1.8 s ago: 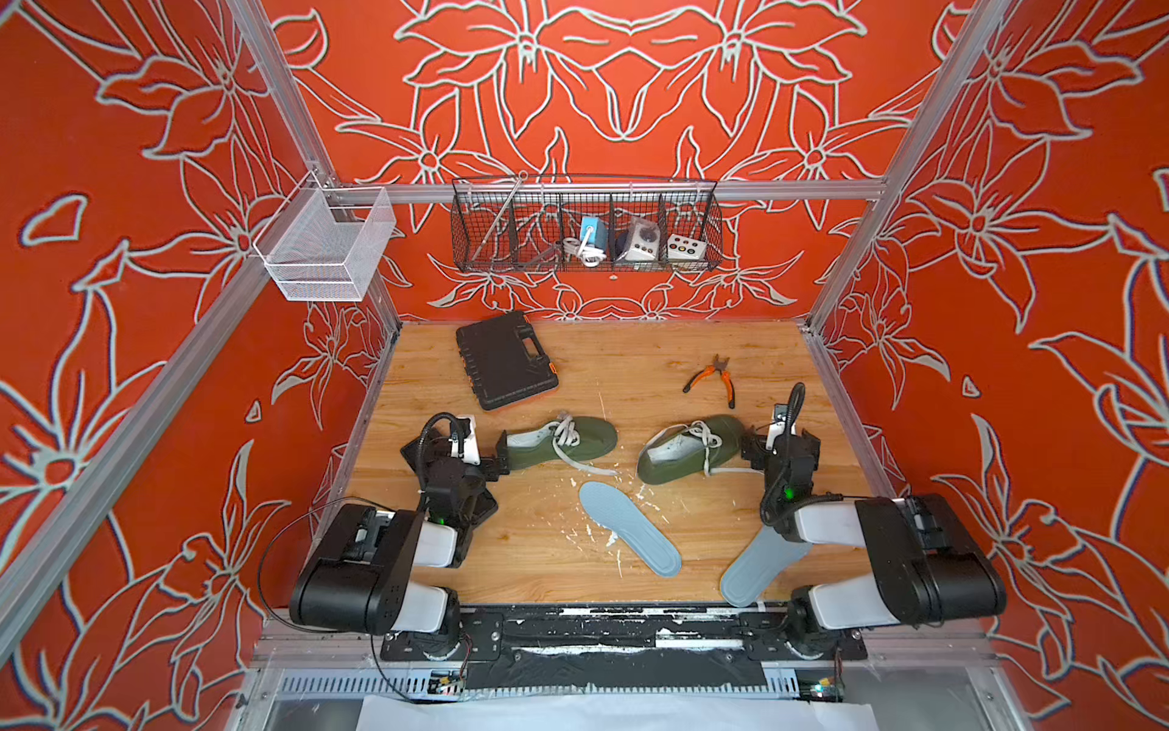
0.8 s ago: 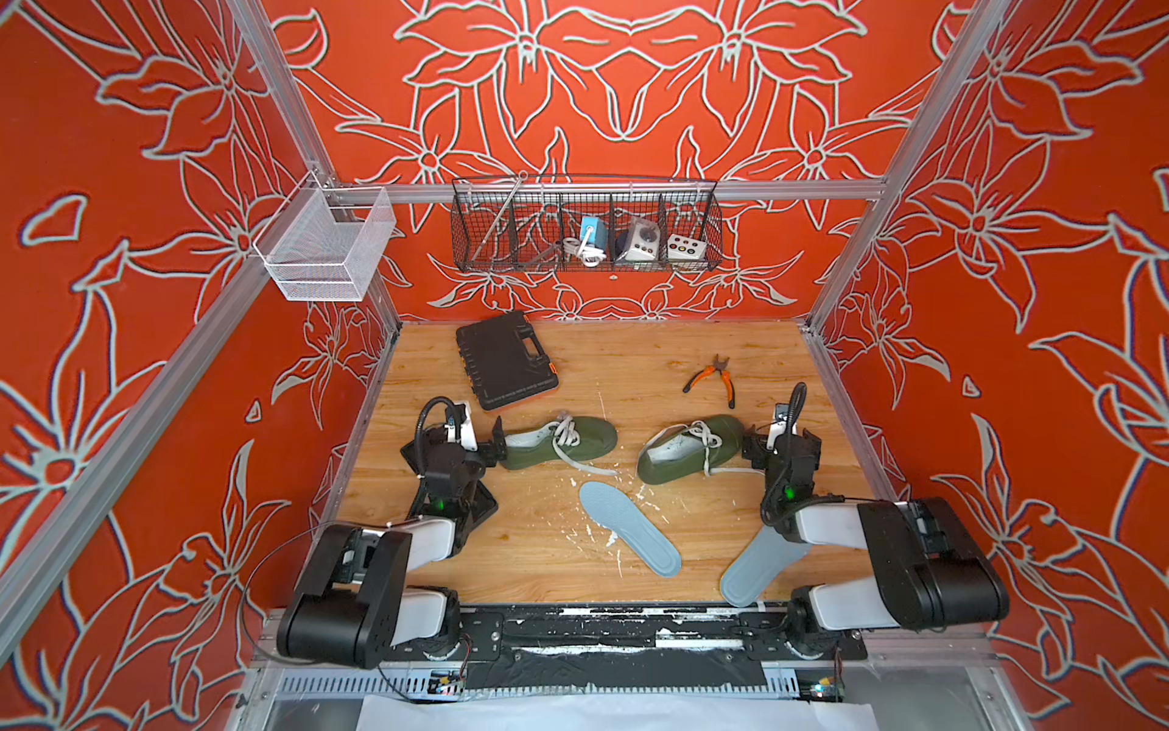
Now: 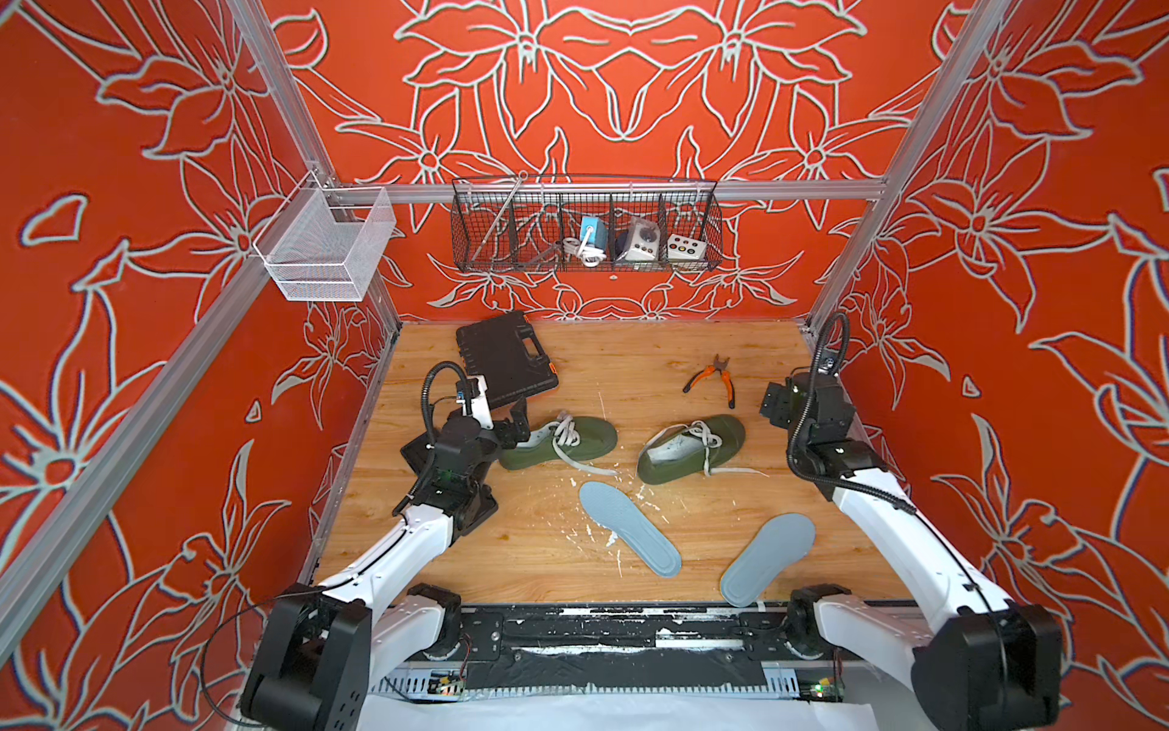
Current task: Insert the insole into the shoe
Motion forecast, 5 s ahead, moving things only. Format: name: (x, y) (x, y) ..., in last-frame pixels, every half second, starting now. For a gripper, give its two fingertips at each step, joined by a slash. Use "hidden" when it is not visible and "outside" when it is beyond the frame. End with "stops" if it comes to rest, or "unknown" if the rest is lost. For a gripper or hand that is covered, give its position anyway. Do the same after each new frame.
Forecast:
olive green shoe: (690, 448) (690, 448) (690, 448) (690, 448) (690, 448) (690, 448) (690, 450) (688, 450) (680, 444) (668, 439) (667, 439)
left gripper: (522, 402)/(526, 435) (581, 431)/(577, 461) (590, 438)/(584, 466) (594, 440)/(586, 469) (592, 442)/(585, 471) (592, 442)/(584, 471) (592, 442)/(584, 471) (592, 442)/(584, 471) (592, 442)/(584, 471) (592, 443)/(584, 472) (594, 453)/(584, 485)
right gripper: (767, 387)/(762, 413) (725, 448)/(720, 468) (700, 441)/(707, 468) (685, 442)/(699, 470) (680, 444)/(696, 470) (681, 447)/(694, 468) (684, 451)/(694, 465) (686, 453)/(695, 461) (681, 450)/(692, 455) (669, 443)/(687, 449) (675, 449)/(689, 468)

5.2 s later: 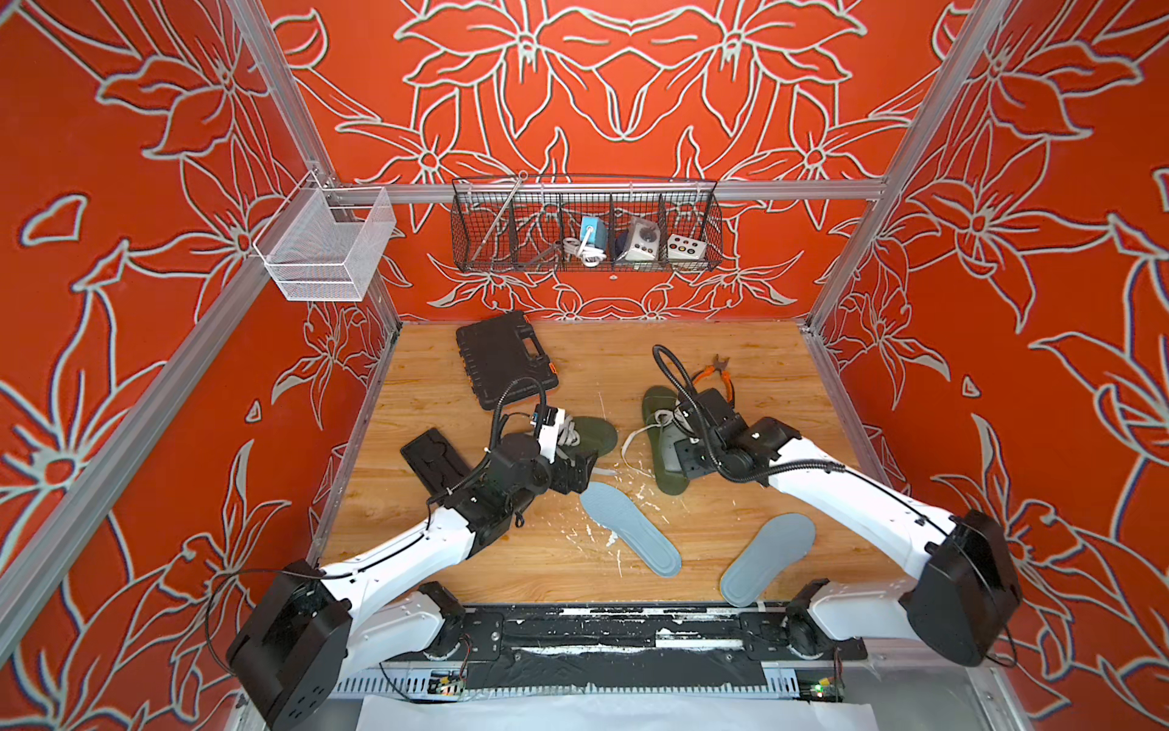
grey-blue insole: (630, 526) (630, 526) (630, 526) (631, 525) (644, 506) (676, 447) (659, 435) (649, 434) stops
left gripper: (595, 457)/(584, 490) (589, 472)/(577, 505) (584, 481)/(571, 514) (581, 482)/(569, 515) (592, 474)/(580, 504) (626, 441)/(609, 469) (641, 416)/(624, 439) (634, 403)/(621, 421) (635, 399)/(622, 414) stops
right gripper: (678, 451)/(690, 475) (649, 482)/(665, 506) (626, 507)/(648, 529) (627, 513)/(644, 532) (645, 493)/(657, 512) (689, 434)/(691, 454) (669, 417)/(679, 435) (656, 418)/(670, 435) (639, 424)/(660, 448) (628, 442)/(650, 471) (628, 441)/(650, 467)

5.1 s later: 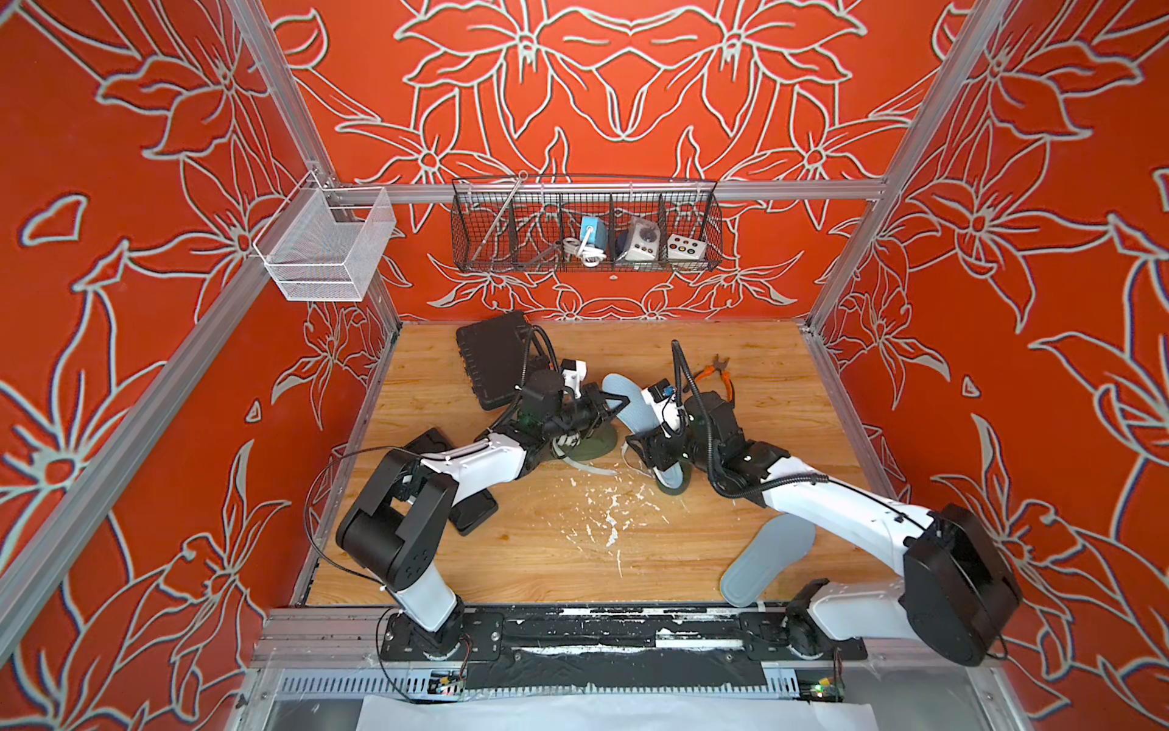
grey-blue insole: (647, 428) (652, 420) (710, 435) (749, 444) (763, 448) (763, 448) (763, 448) (764, 446) (765, 439) (754, 450) (751, 455)
left gripper: (628, 400)/(617, 411) (630, 397)/(616, 417) (641, 407)/(629, 427) (656, 418)/(643, 436) (676, 429)/(659, 446) (680, 433)/(664, 444) (679, 432)/(669, 439) (677, 418)/(668, 423) (674, 411)/(665, 416) (673, 421)/(666, 426) (671, 424)/(664, 429)
right gripper: (628, 440)/(650, 466) (645, 429)/(665, 453) (701, 436)/(714, 457) (739, 442)/(750, 460) (754, 448)/(765, 464) (754, 448)/(765, 464) (754, 448)/(765, 464) (755, 446)/(766, 462) (757, 441)/(767, 458) (744, 453)/(757, 470) (737, 460)/(754, 477)

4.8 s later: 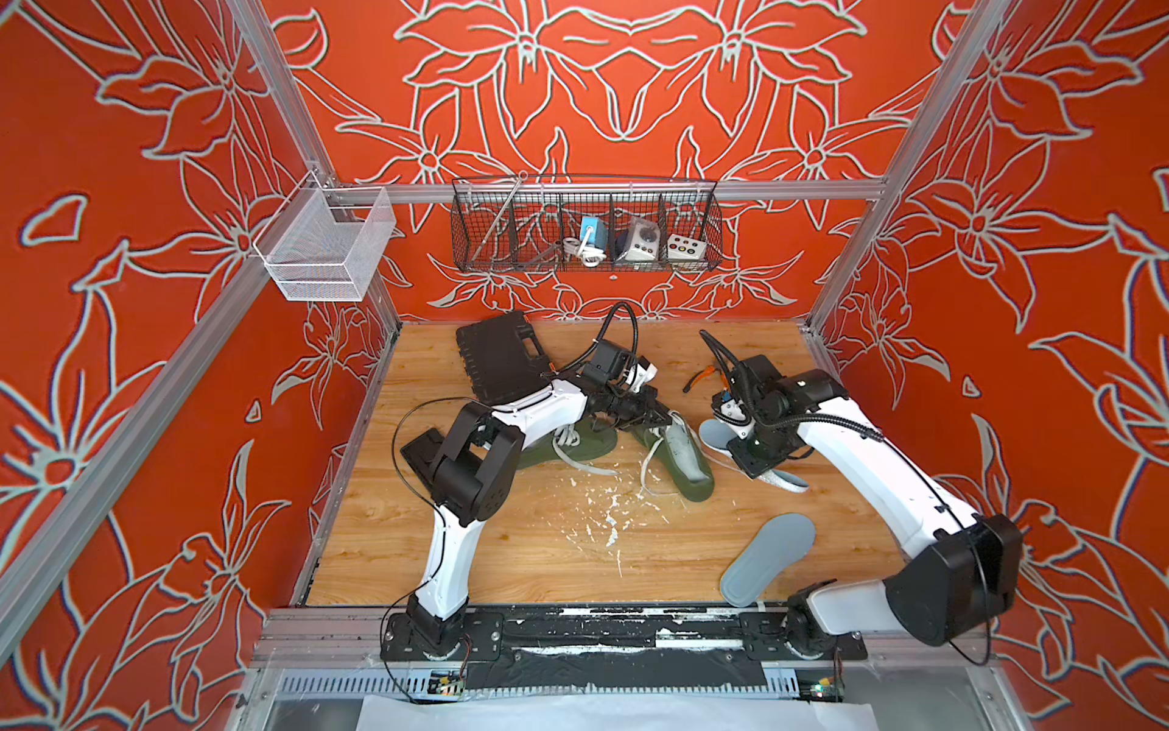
grey-blue insole: (749, 455) (754, 455) (731, 461) (728, 461) (721, 457) (708, 454) (697, 458) (696, 463) stops
right gripper: (736, 459)/(753, 475) (738, 462)/(756, 479) (714, 466)/(736, 482) (710, 467)/(732, 484) (702, 468)/(724, 483) (691, 468)/(712, 483) stops

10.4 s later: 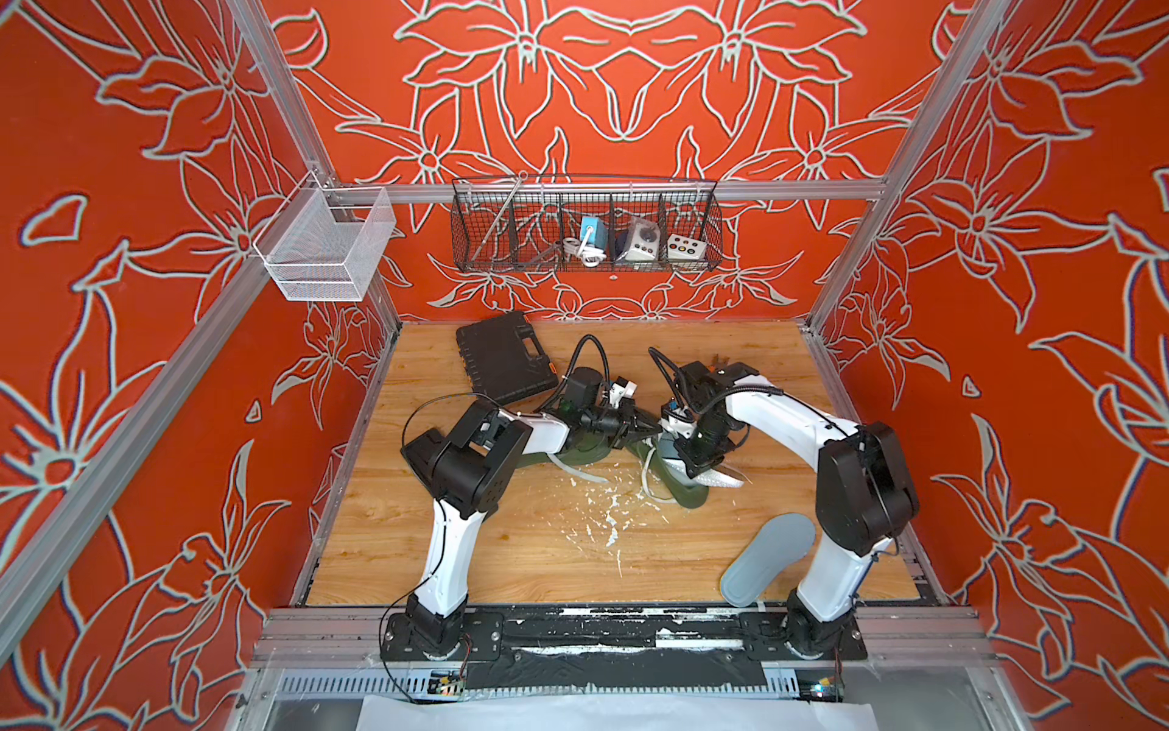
grey-blue insole: (694, 464) (687, 461) (682, 459) (680, 463) (685, 475) (689, 475) (690, 475) (686, 470) (681, 464) (676, 459) (672, 455)

